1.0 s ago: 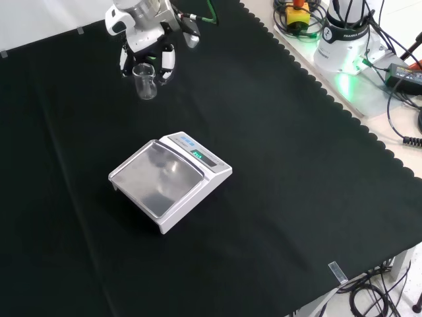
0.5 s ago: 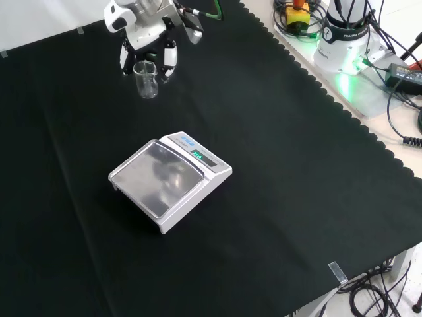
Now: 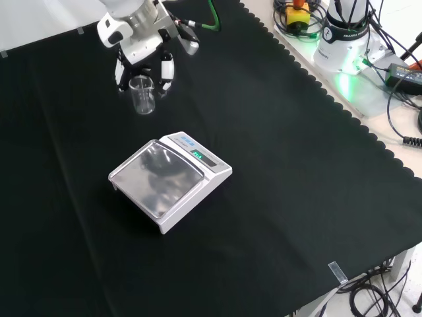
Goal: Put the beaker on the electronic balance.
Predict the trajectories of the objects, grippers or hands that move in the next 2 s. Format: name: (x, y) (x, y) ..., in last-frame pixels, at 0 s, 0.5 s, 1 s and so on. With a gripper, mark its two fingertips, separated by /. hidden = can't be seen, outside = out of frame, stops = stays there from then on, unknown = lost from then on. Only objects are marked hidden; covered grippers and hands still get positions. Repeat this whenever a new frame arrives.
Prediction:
clear glass beaker: (142, 94) (141, 115) (152, 135) (162, 154) (167, 166)
robot gripper: (131, 94)/(155, 91) (129, 114)/(154, 111) (140, 136)/(165, 130) (150, 155)/(174, 148) (155, 167)/(179, 159)

